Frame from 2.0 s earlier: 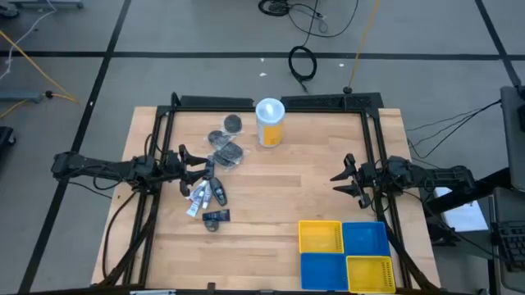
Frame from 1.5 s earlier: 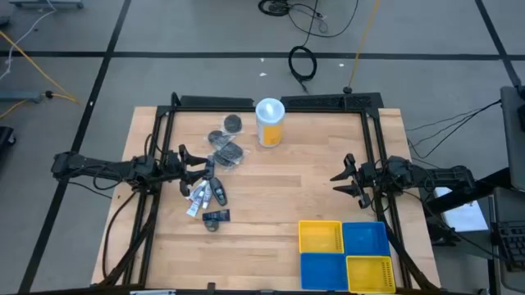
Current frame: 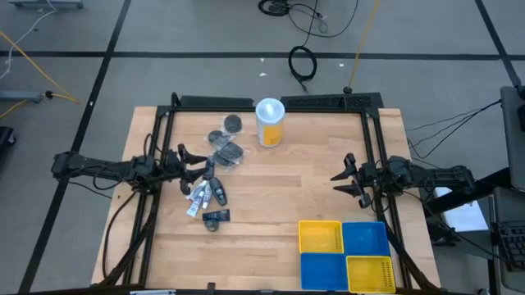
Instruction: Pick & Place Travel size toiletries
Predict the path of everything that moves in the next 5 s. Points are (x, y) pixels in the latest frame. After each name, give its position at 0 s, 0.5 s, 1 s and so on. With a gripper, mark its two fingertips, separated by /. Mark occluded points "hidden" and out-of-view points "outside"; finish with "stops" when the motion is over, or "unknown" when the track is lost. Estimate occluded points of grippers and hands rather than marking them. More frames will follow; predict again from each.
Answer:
dark gray oval bottle: (211, 223) (211, 223) (211, 223) (211, 223) (211, 223) (211, 223) (211, 223) (211, 223) (212, 223) (212, 224) (234, 205)
robot's left gripper: (210, 159)/(211, 169) (207, 152)/(209, 161) (208, 147)/(212, 155) (222, 184)/(219, 192) (221, 206)/(220, 218) (217, 219)/(217, 229) (215, 219)/(215, 229) (215, 218)/(215, 229) (216, 220)/(218, 230) (218, 222)/(219, 228) (230, 208)/(232, 214)
robot's right gripper: (331, 189)/(329, 182) (334, 187)/(332, 179) (331, 179)/(330, 172) (326, 181)/(326, 174) stops

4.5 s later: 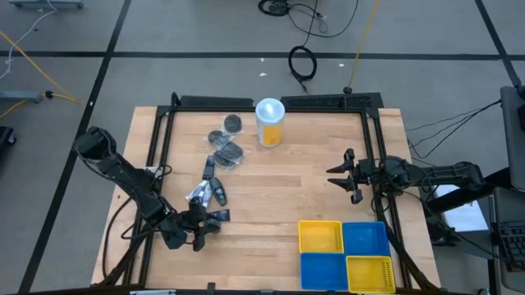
dark gray oval bottle: (212, 224) (234, 205) (256, 185) (271, 176) (283, 173) (294, 170) (296, 169) (297, 169) (297, 170) (300, 173) (323, 190)
robot's left gripper: (218, 222)/(219, 228) (230, 208)/(232, 214) (259, 178)/(260, 185) (287, 170)/(288, 177) (294, 168)/(294, 176) (301, 164)/(302, 172) (304, 164)/(305, 172) (304, 163)/(305, 172) (304, 161)/(305, 175) (294, 152)/(297, 168) (286, 153)/(289, 168)
robot's right gripper: (326, 181)/(325, 174) (326, 180)/(325, 173) (319, 177)/(318, 170) (300, 173)/(300, 165) (295, 177)/(295, 164) (293, 176)/(293, 162) (293, 174)/(293, 163) (293, 174)/(293, 163) (294, 176)/(293, 165) (299, 180)/(298, 169) (328, 198)/(328, 187)

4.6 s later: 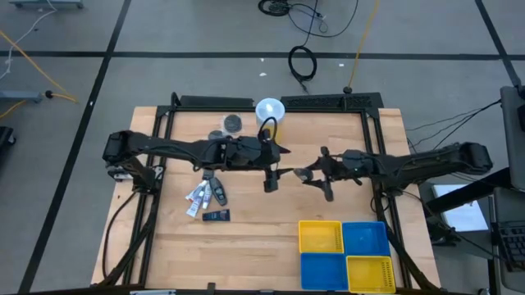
dark gray oval bottle: (303, 174) (328, 194) (353, 222) (360, 228) (365, 233) (363, 234) (360, 239) stops
robot's left gripper: (291, 152)/(294, 168) (286, 153)/(289, 168) (285, 153)/(289, 168) (285, 153)/(288, 168) (285, 153)/(288, 169) (285, 153)/(288, 169) (285, 153)/(288, 169) (254, 157)/(259, 171) (216, 160)/(226, 170) (199, 163)/(210, 170) (203, 163)/(214, 169)
robot's right gripper: (303, 182)/(303, 171) (335, 202)/(334, 192) (364, 233)/(364, 223) (378, 243)/(380, 233) (379, 245)/(380, 235) (378, 243)/(381, 230) (376, 242)/(378, 233) (348, 231)/(347, 223) (326, 206)/(325, 198) (320, 199)/(320, 191) (319, 199)/(319, 191)

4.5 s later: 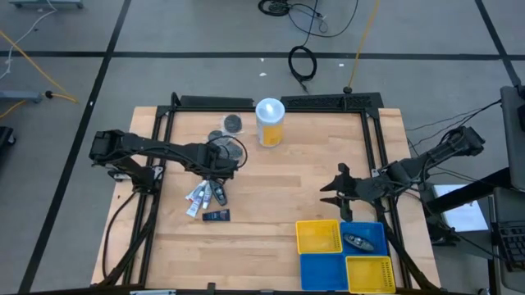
dark tube with blue cap: (208, 168) (209, 168) (209, 168) (209, 168) (210, 168) (210, 168) (211, 168) (219, 165) (228, 162) (242, 164) (260, 177)
robot's left gripper: (199, 163)/(210, 170) (203, 163)/(214, 169) (204, 164)/(215, 169) (204, 162)/(215, 167) (205, 160)/(217, 164) (207, 162)/(218, 166) (209, 163)/(216, 165) (211, 162)/(216, 164) (226, 158)/(231, 161) (252, 161)/(253, 168) (263, 176)/(261, 185)
robot's right gripper: (320, 199)/(320, 191) (319, 199)/(319, 191) (319, 199)/(319, 191) (319, 199)/(319, 191) (319, 199)/(319, 191) (319, 199)/(319, 191) (319, 200)/(319, 191) (318, 200)/(318, 192) (317, 200)/(317, 192) (313, 200)/(312, 192) (310, 194)/(309, 185)

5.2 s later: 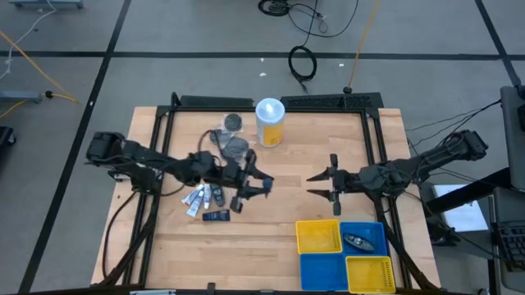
dark tube with blue cap: (267, 185) (276, 191) (284, 197) (290, 201) (290, 201) (290, 201) (294, 210) (304, 230) (314, 252) (321, 266) (323, 268)
robot's left gripper: (275, 182)/(273, 191) (295, 200)/(290, 209) (297, 200)/(292, 209) (297, 200)/(292, 209) (297, 201)/(292, 209) (299, 194)/(292, 208) (293, 183)/(283, 201) (286, 183)/(278, 199) (286, 175)/(282, 191) (283, 176)/(280, 191) (281, 175)/(279, 190)
robot's right gripper: (307, 189)/(307, 180) (296, 194)/(295, 185) (294, 204)/(291, 195) (291, 203)/(289, 196) (290, 200)/(290, 200) (291, 200)/(291, 200) (299, 205)/(299, 205) (315, 226)/(315, 226) (329, 250)/(329, 250) (339, 266)/(339, 266) (341, 266)/(341, 266)

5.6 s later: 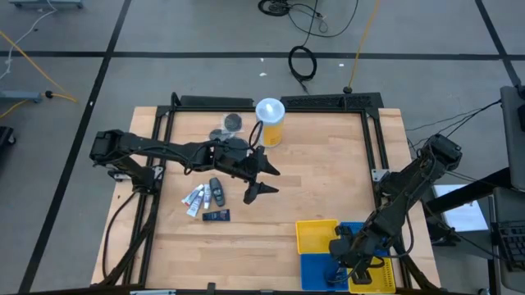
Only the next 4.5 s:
navy blue tube: (217, 216) (217, 216) (217, 216) (217, 216) hidden hidden hidden hidden hidden (249, 211)
robot's left gripper: (281, 175)/(279, 190) (279, 176)/(277, 191) (254, 175)/(258, 187) (223, 196)/(226, 211) (217, 203)/(219, 218) (209, 206)/(212, 221) (203, 214)/(206, 228) (204, 219)/(205, 225) (213, 217)/(214, 223) (240, 211)/(240, 218)
robot's right gripper: (340, 268)/(340, 266) (333, 266)/(331, 262) (325, 256)/(323, 251) (315, 243)/(313, 238) (311, 237)/(309, 232) (312, 237)/(309, 232) (312, 237)/(309, 232) (312, 237)/(309, 232) (311, 237)/(309, 232) (303, 232)/(300, 227)

